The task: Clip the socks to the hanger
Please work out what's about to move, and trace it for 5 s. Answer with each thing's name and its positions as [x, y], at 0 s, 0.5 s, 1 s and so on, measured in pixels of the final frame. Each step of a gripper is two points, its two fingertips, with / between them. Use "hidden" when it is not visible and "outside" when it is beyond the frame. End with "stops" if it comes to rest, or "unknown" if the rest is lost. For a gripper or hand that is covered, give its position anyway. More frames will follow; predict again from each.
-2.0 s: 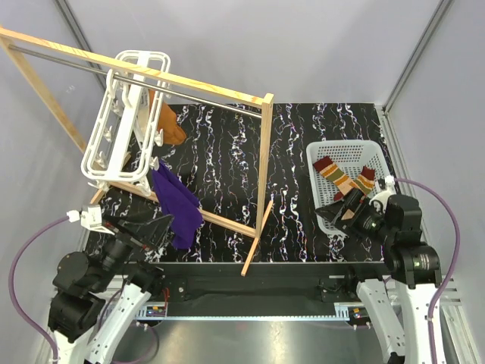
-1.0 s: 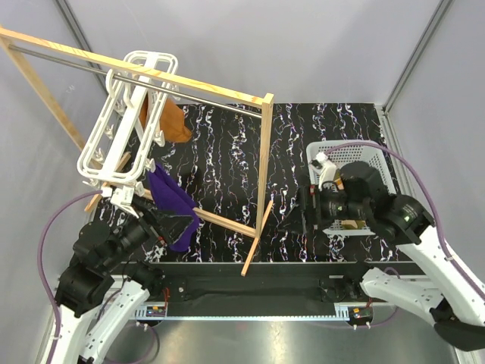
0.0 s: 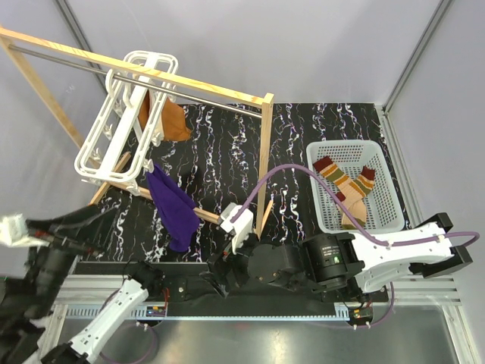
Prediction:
purple sock: [173, 207] [174, 207] [174, 207] [175, 206] [179, 204] stops
orange sock: [166, 118] [165, 117] [164, 119] [159, 119] [156, 121] [161, 116] [160, 117] [160, 117] [156, 125] [160, 121] [163, 119]
robot's left gripper: [98, 201]/[118, 204] [124, 187]/[140, 190] [131, 178]/[141, 179] [135, 177]/[138, 177] [136, 178]/[136, 178] [138, 178]/[138, 178] [132, 182]/[154, 187] [144, 170]/[166, 174] [150, 168]/[156, 170] [150, 169]/[156, 170] [146, 168]/[151, 169]
robot's right gripper: [201, 273]/[223, 246] [220, 266]/[240, 242] [188, 235]/[211, 215] [157, 209]/[173, 191] [149, 195]/[164, 177] [145, 199]/[156, 181] [145, 203]/[155, 186] [152, 207]/[161, 190] [155, 209]/[163, 193] [149, 207]/[159, 189] [167, 237]/[180, 210]

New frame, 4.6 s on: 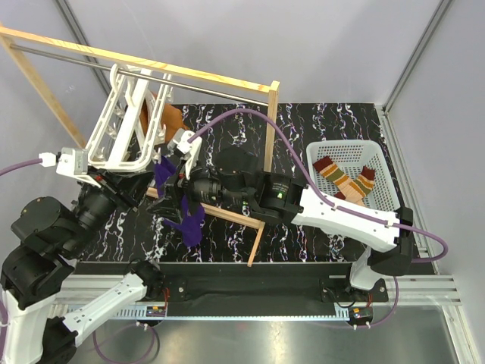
robot's left gripper: [149, 168]/[155, 169] [146, 168]/[151, 168] [145, 170]/[150, 169] [144, 172]/[149, 171] [146, 174]/[151, 174] [150, 177]/[155, 177] [151, 178]/[156, 178] [152, 178]/[157, 178] stops
robot's right gripper: [147, 210]/[159, 190] [184, 250]/[196, 221] [253, 232]/[269, 212] [309, 201]/[332, 203] [333, 174]/[355, 185] [333, 163]/[343, 169] [322, 166]/[332, 173] [321, 169]/[329, 174] [321, 165]/[331, 172] [322, 165]/[332, 171] [331, 174]/[331, 174]

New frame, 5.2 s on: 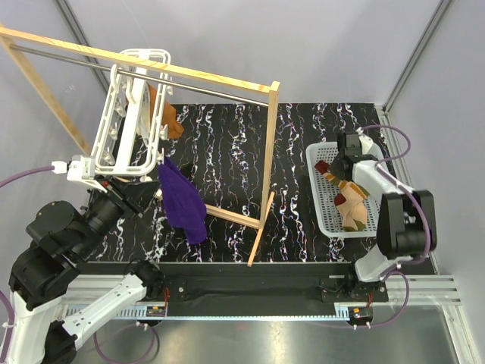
striped sock with maroon cuff: [344, 193] [334, 201] [326, 213] [313, 215] [288, 212] [226, 235] [205, 216] [198, 208] [200, 211] [201, 212] [195, 212]
striped sock with maroon cuff: [355, 200] [341, 210] [336, 215] stops
robot's left gripper: [156, 180]/[161, 180] [156, 180]/[160, 180] [156, 180]/[160, 180] [158, 180]/[162, 180] [165, 178]/[169, 178] stops
robot's right gripper: [335, 173]/[335, 173] [341, 184]/[341, 184] [326, 200]/[326, 200] [316, 201]/[316, 201] [298, 190]/[298, 190] [231, 224]/[231, 224] [203, 202]/[203, 202] [200, 196]/[200, 196] [201, 196]/[201, 196] [199, 198]/[199, 198] [195, 198]/[195, 198]

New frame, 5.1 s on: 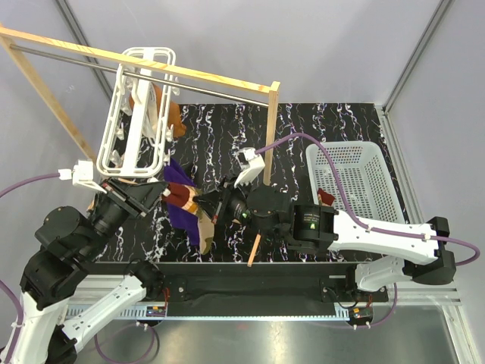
striped sock with maroon cuff: [194, 212] [192, 212] [186, 214] [171, 212] [161, 205] [176, 206] [197, 183] [209, 178] [217, 183] [214, 199] [187, 214]
white plastic clip hanger: [138, 115] [136, 117] [136, 115] [137, 110] [138, 110] [140, 111] [141, 108] [149, 114] [160, 117] [164, 115] [166, 116]
wooden rack with metal rail: [152, 137] [152, 137] [152, 137] [152, 137] [152, 137] [152, 137] [153, 137] [161, 137] [172, 139] [177, 140] [177, 140]
purple sock: [185, 202] [185, 202] [181, 203] [184, 201] [184, 200] [189, 199] [203, 190] [217, 191] [228, 194] [224, 190] [197, 202]
orange sock: [160, 113] [160, 117] [169, 114] [171, 112] [163, 110] [172, 114] [149, 107] [144, 117] [143, 124] [140, 111] [176, 111]
robot's left gripper: [164, 181]/[167, 180] [158, 184]/[166, 182] [142, 191]/[154, 190] [102, 201]/[116, 201] [84, 202]/[99, 204] [77, 210]/[90, 212] [83, 211]/[96, 213] [84, 210]/[97, 211] [115, 195]/[133, 194] [107, 196]/[125, 196] [115, 199]/[133, 198]
robot's right gripper: [195, 198]/[195, 198] [189, 200]/[189, 200] [179, 199]/[179, 199] [182, 199]/[201, 191] [146, 244]/[157, 228] [154, 216]/[157, 213] [198, 188]/[203, 186] [206, 184]/[225, 178] [199, 210]/[223, 195] [187, 266]/[199, 242] [199, 254]/[211, 231]

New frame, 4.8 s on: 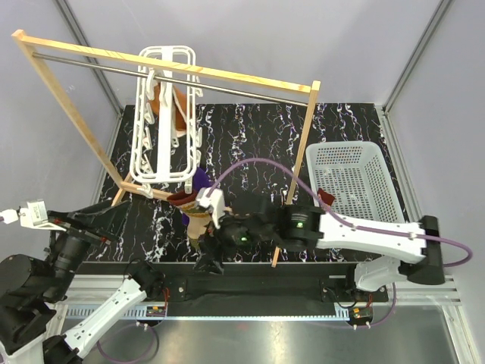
striped sock with maroon cuff: [193, 215] [174, 212] [183, 202] [201, 197] [206, 220] [220, 206] [235, 185] [233, 186] [236, 183] [239, 181] [238, 185]
purple sock: [199, 202] [193, 202] [206, 201] hidden [211, 210] [214, 198] [217, 186] [218, 188] [220, 189] [221, 189] [224, 192]
orange sock: [168, 108] [192, 117] [200, 116] [176, 113] [150, 131] [124, 136] [109, 136] [134, 141] [130, 140] [126, 139] [122, 142]
robot's left gripper: [112, 199]/[130, 199] [124, 196]/[140, 195] [123, 199]/[138, 197] [113, 203]/[126, 201] [136, 182]/[151, 181] [160, 165]/[178, 165] [166, 161]/[181, 163] [175, 161]/[184, 162] [188, 159]/[197, 161] [197, 163]/[199, 163] [198, 165]/[200, 166]
robot's right gripper: [195, 267]/[206, 241] [186, 247]/[186, 247] [179, 213]/[179, 213] [214, 191]/[220, 189] [193, 223]/[215, 203] [209, 233]/[226, 210] [202, 226]/[215, 206] [192, 220]/[202, 208] [203, 211]/[213, 200] [199, 211]/[210, 199] [194, 198]/[208, 185]

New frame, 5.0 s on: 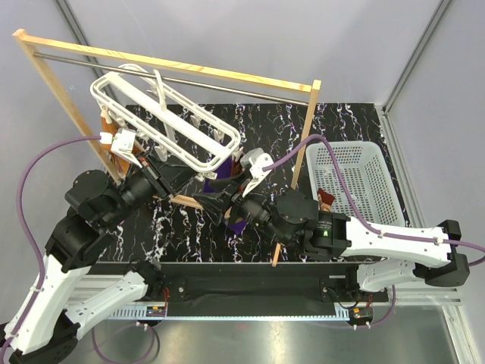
white plastic clip hanger: [166, 121] [166, 122] [167, 122] [168, 122] [169, 124] [170, 125] [173, 124] stops
orange sock: [121, 143] [126, 143] [131, 143] [134, 146] [129, 152] [129, 152] [134, 144] stops
robot's left gripper: [198, 166]/[200, 166] [197, 169]/[200, 169] [195, 170]/[197, 170] [185, 176]/[195, 177] [180, 174]/[187, 179] [195, 166]/[198, 169] [199, 164]/[200, 168] [200, 167]/[200, 169] stops
robot's right gripper: [194, 195]/[208, 182] [189, 191]/[203, 180] [190, 184]/[197, 179] [193, 181]/[193, 181] [205, 176]/[205, 176] [201, 184]/[201, 184] [198, 186]/[198, 186] stops

